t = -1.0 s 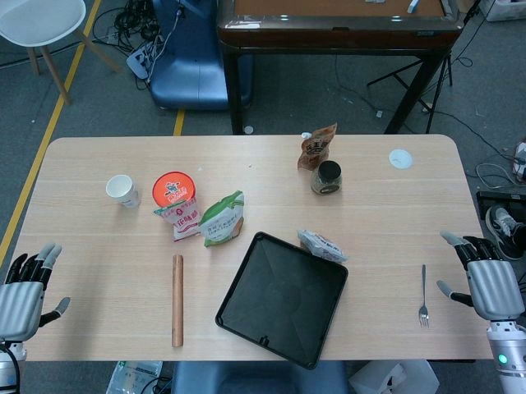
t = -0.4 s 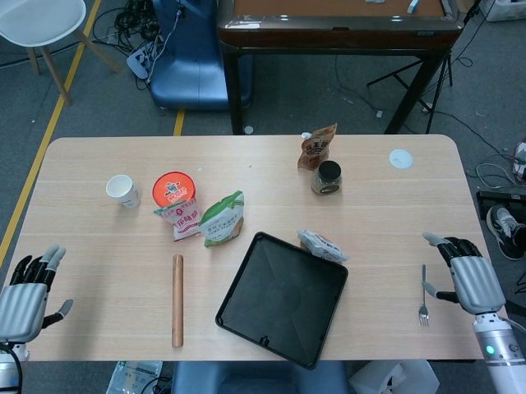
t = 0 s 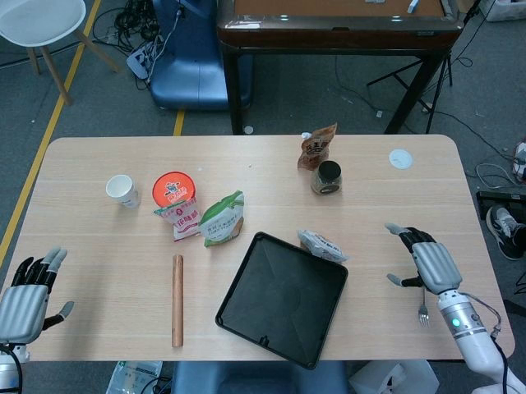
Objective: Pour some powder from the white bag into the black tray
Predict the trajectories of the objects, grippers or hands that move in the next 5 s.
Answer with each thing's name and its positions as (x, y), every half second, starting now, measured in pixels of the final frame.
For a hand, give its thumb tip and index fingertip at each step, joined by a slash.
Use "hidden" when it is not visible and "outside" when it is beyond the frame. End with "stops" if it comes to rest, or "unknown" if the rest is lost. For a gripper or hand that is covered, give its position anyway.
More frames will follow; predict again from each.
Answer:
white powder bag: (322, 247) (322, 247) (322, 247) (322, 247) (322, 245) (324, 232) (331, 222) (327, 247) (339, 254) (342, 246) (331, 235)
right robot hand: (388, 276)/(386, 226) (358, 270)/(358, 227) (342, 268)/(342, 231) (327, 266)/(325, 233) (323, 258)/(319, 233) (327, 247)/(324, 226) (336, 236)/(330, 216) (342, 254)/(326, 237) (348, 254)/(334, 245) (344, 247)/(331, 241) (331, 240)/(318, 235)

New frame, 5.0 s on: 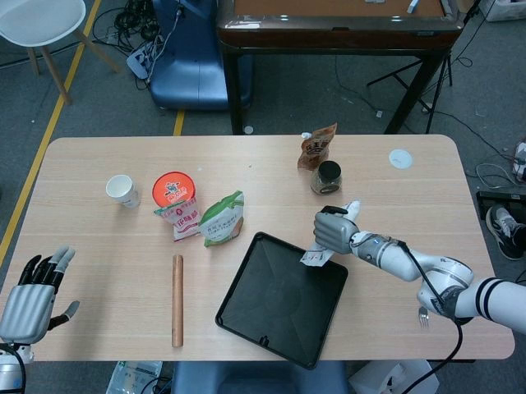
white powder bag: (331, 235) (331, 238) (333, 236) (332, 235) (334, 237) (332, 237) (328, 244) (327, 235) (331, 221) (321, 222) (314, 231)
left robot hand: (78, 302)/(74, 250) (78, 304)/(73, 252) (79, 304)/(74, 252) (82, 305)/(76, 253) (81, 305)/(76, 254) (81, 304)/(75, 252) (83, 304)/(78, 252) (85, 303)/(82, 251) (88, 303)/(86, 251) stops
right robot hand: (331, 240)/(318, 235) (330, 243)/(317, 237) (332, 240)/(319, 236) (331, 240)/(317, 233) (333, 242)/(319, 234) (332, 242)/(318, 233) (332, 249)/(318, 239) (336, 245)/(324, 228) (333, 236)/(330, 215) (322, 238)/(322, 218) (317, 244)/(317, 222)

